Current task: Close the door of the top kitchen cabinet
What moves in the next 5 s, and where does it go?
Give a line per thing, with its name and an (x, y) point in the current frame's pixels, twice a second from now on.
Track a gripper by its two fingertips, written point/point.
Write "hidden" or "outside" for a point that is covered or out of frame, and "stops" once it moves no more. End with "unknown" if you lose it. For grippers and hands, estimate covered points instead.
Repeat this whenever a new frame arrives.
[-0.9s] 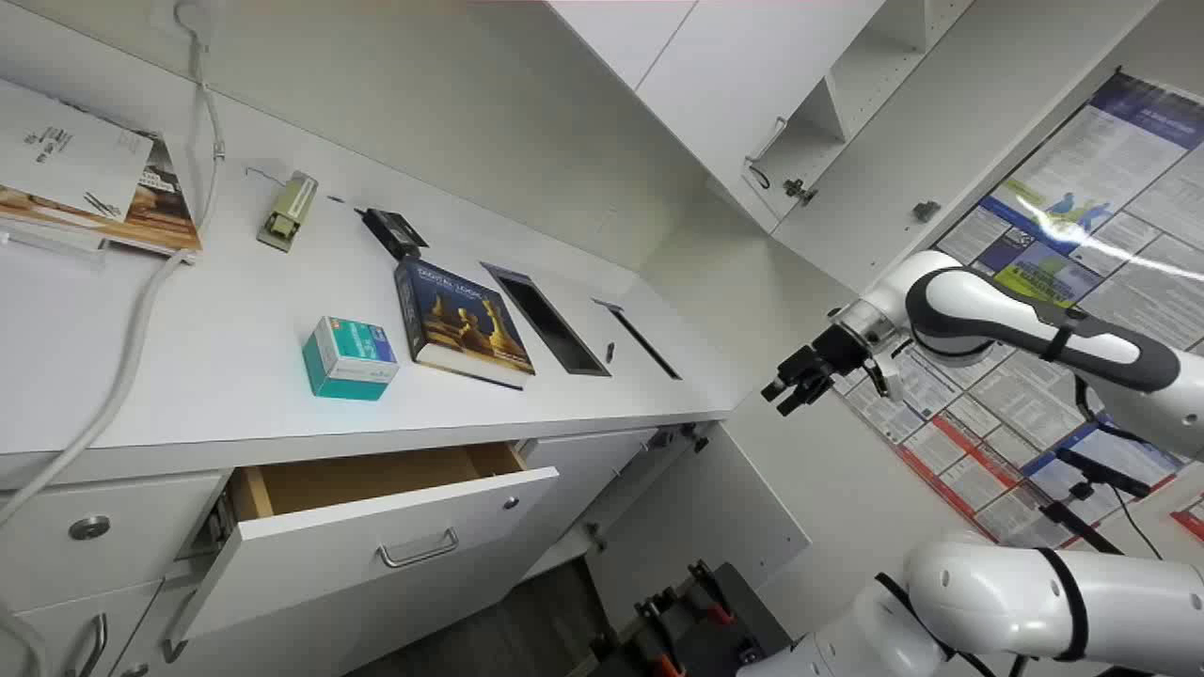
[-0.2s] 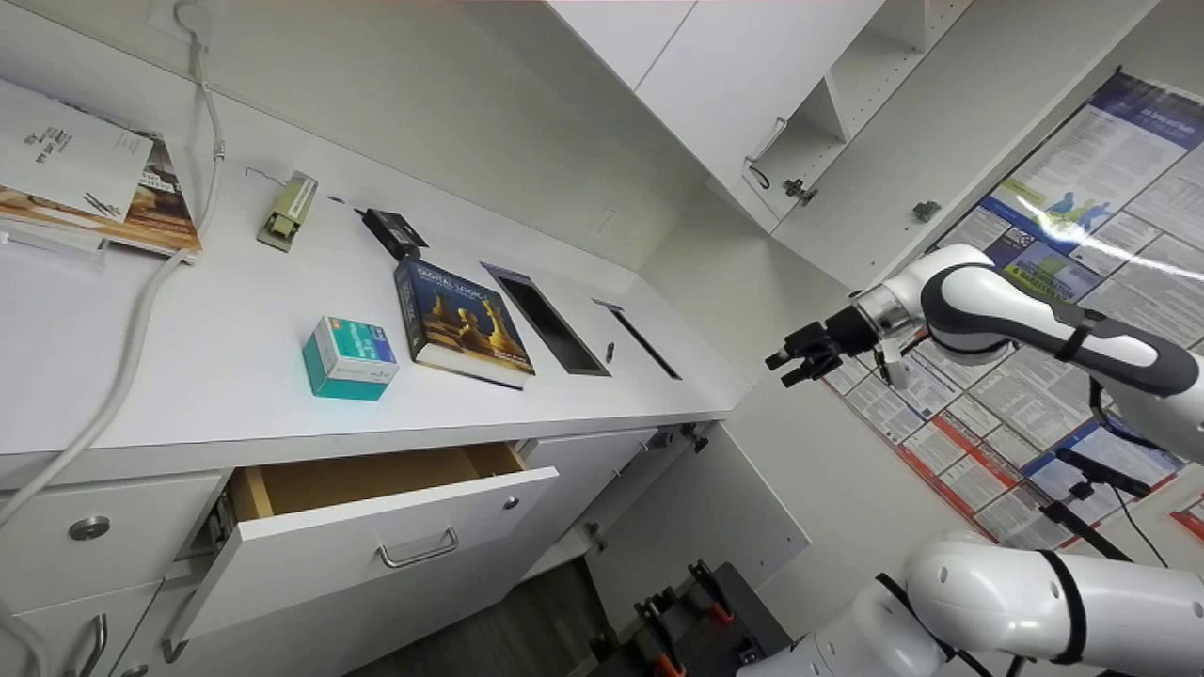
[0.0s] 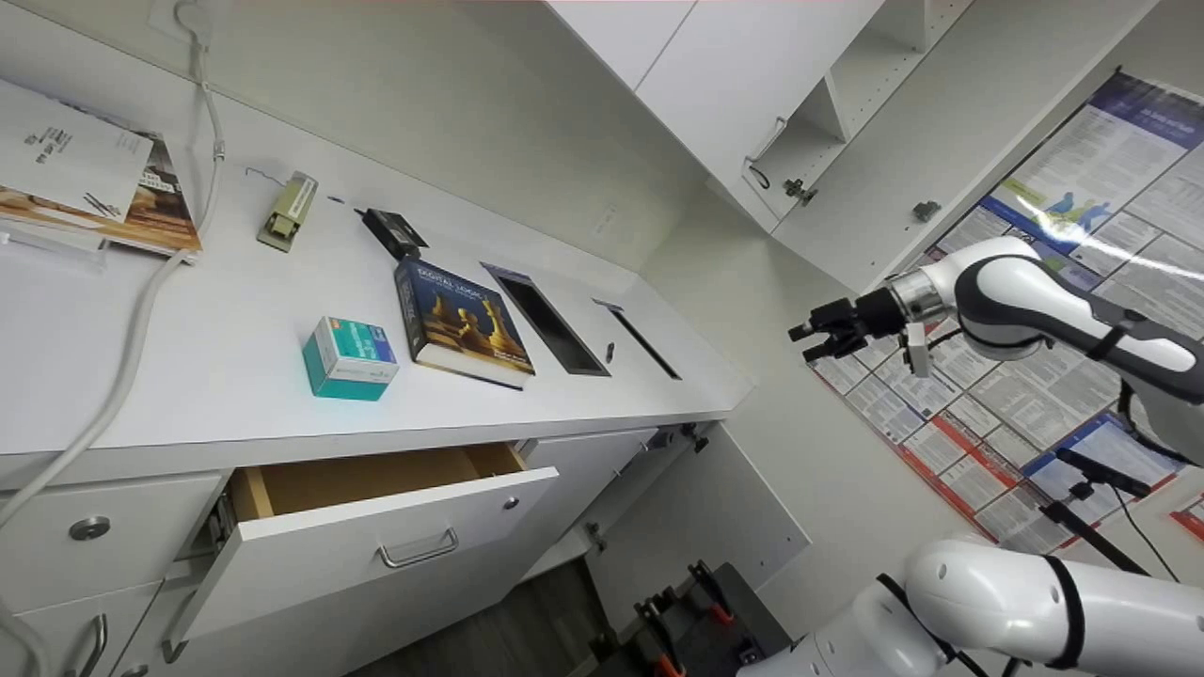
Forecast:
gripper: (803, 355)/(790, 337) (882, 311)/(875, 281) (897, 304)/(891, 270) (919, 297)/(919, 257) (953, 305)/(959, 264) (951, 308)/(957, 268) (956, 312)/(963, 274) (937, 299)/(941, 279) (912, 281)/(912, 280) (897, 268)/(898, 267) (883, 264)/(883, 263)

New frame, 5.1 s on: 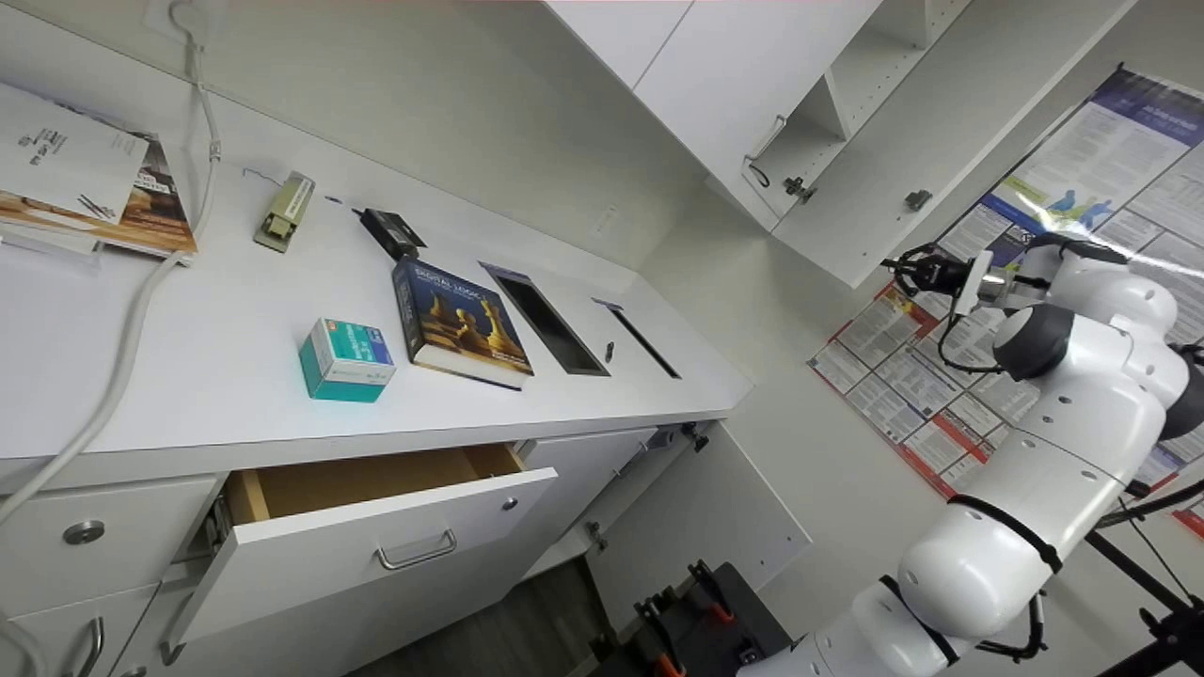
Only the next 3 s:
white cabinet door: (942, 115) (927, 111) (911, 108) (895, 105) (879, 102) (871, 98) (863, 95)
gripper: (877, 260)/(877, 260) (859, 241)/(859, 240) (833, 220)/(833, 220) (827, 215)/(827, 215) (802, 187)/(802, 186) (772, 165)/(773, 164) (765, 160)/(766, 159)

